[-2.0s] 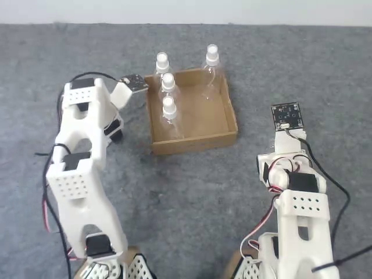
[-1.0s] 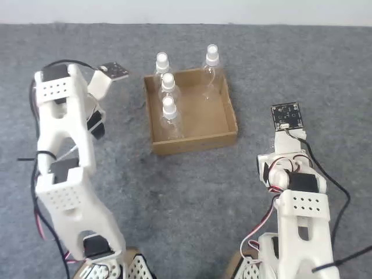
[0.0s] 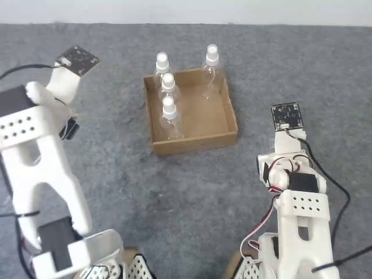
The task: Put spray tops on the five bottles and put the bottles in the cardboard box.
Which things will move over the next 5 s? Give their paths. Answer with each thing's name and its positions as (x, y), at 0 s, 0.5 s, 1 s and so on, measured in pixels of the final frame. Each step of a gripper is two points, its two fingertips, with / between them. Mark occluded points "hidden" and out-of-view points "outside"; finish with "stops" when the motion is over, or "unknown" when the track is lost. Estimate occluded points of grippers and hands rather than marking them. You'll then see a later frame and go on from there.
white spray top: (57, 135) hidden hidden hidden (93, 121) (100, 113) (93, 126) (82, 140) (95, 149) (115, 152) (123, 154)
clear plastic bottle: hidden (276, 166) (273, 164) (263, 167) (257, 169) (248, 165) (231, 163) (209, 166) (191, 176) (179, 182) (174, 184)
left gripper: (57, 130)/(69, 139) (53, 123)/(69, 128) (52, 128)/(68, 133) (60, 122)/(77, 125) (82, 112)/(100, 115) (94, 101)/(113, 103) (86, 112)/(106, 113) (72, 126)/(94, 126) (85, 135)/(107, 137) (106, 137)/(127, 142) (114, 139)/(135, 146)
right gripper: (262, 159)/(289, 158) (261, 157)/(289, 156) (257, 154)/(287, 152) (248, 160)/(277, 154) (241, 164)/(269, 155) (232, 163)/(261, 153) (214, 165)/(240, 149) (191, 168)/(214, 149) (172, 181)/(191, 159) (159, 186)/(176, 162) (153, 188)/(169, 164)

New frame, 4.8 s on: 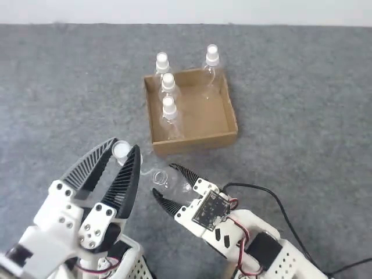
white spray top: (125, 153) (121, 156) (130, 162) (143, 164) (153, 157) (159, 152) (164, 152) (168, 151) (172, 149) (177, 147) (181, 144)
clear plastic bottle: (174, 184) (174, 184) (174, 184) (174, 184) (174, 184) (178, 181) (184, 176) (191, 170) (192, 169) (194, 167) (198, 163)
left gripper: (116, 138)/(137, 145) (111, 140)/(132, 147) (122, 146)/(142, 155) (136, 148)/(155, 158) (149, 140)/(166, 149) (156, 135)/(172, 143) (160, 136)/(175, 143) (161, 136)/(176, 144) (166, 135)/(180, 142) (169, 135)/(186, 142) (169, 137)/(192, 146)
right gripper: (153, 188)/(169, 164) (153, 188)/(169, 164) (153, 188)/(169, 164) (153, 188)/(169, 164) (153, 188)/(169, 164) (156, 186)/(173, 161) (162, 181)/(180, 156) (169, 174)/(188, 150) (170, 172)/(189, 149) (172, 168)/(192, 146) (175, 160)/(196, 141)

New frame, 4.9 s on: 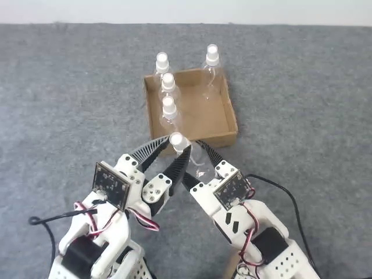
white spray top: (181, 144) (180, 144) (180, 143) (183, 143) (187, 143) (192, 144) (196, 148) (199, 155) (202, 163) (204, 167) (205, 168)
left gripper: (170, 136)/(191, 145) (160, 134)/(188, 145) (142, 126)/(170, 135) (138, 124)/(162, 130) (149, 126)/(170, 132) (159, 129)/(179, 134) (159, 129)/(178, 133) (144, 124)/(162, 127) (128, 120)/(147, 121) (113, 123)/(131, 122) (105, 133)/(122, 131)
right gripper: (175, 160)/(196, 141) (175, 160)/(196, 141) (175, 159)/(197, 140) (176, 158)/(199, 139) (177, 158)/(200, 139) (178, 159)/(202, 139) (180, 161)/(203, 140) (183, 164)/(204, 145) (185, 168)/(206, 150) (186, 170)/(206, 153) (187, 170)/(208, 153)

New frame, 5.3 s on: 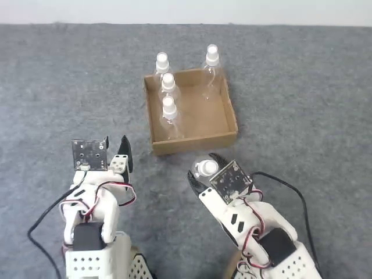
white spray top: (208, 168) (220, 159) (222, 140) (217, 115) (213, 99) (210, 97) (209, 99) (209, 98) (209, 94) stops
clear plastic bottle: (204, 168) (215, 156) (218, 139) (215, 120) (212, 107) (210, 105) (209, 108) (209, 108) (209, 105) stops
right gripper: (189, 170)/(209, 153) (198, 158)/(222, 140) (201, 140)/(225, 124) (198, 119)/(223, 106) (196, 105)/(221, 94) (196, 99)/(221, 91) (195, 106)/(220, 96) (194, 107)/(219, 98) (194, 103)/(219, 95) (196, 102)/(221, 95) (196, 102)/(221, 95)

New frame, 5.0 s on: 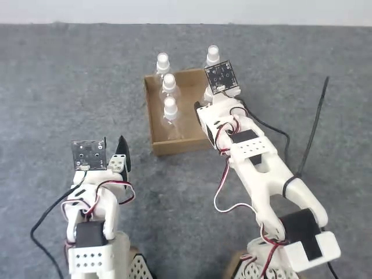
white spray top: (212, 93) hidden hidden hidden hidden hidden hidden hidden (222, 89) stops
clear plastic bottle: (211, 104) (214, 108) (216, 110) (217, 111) stops
right gripper: (196, 102)/(221, 95) (201, 108)/(225, 100) (203, 111)/(226, 103) (204, 113)/(228, 105) (205, 116)/(230, 108) (205, 120)/(230, 113) (202, 124)/(228, 116) (205, 125)/(224, 120) (209, 127)/(220, 123) (213, 125)/(222, 122) (216, 124)/(225, 121)

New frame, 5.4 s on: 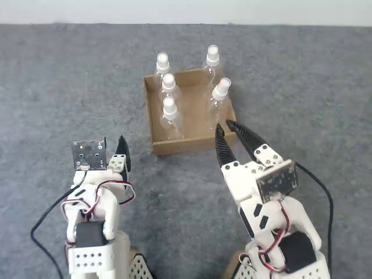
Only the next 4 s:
right gripper: (219, 123)/(227, 120) (220, 124)/(228, 120) (221, 124)/(229, 121) (248, 113)/(257, 112) (259, 122)/(266, 122) (262, 136)/(268, 137) (252, 157)/(259, 157) (242, 178)/(250, 178) (239, 188)/(247, 188)

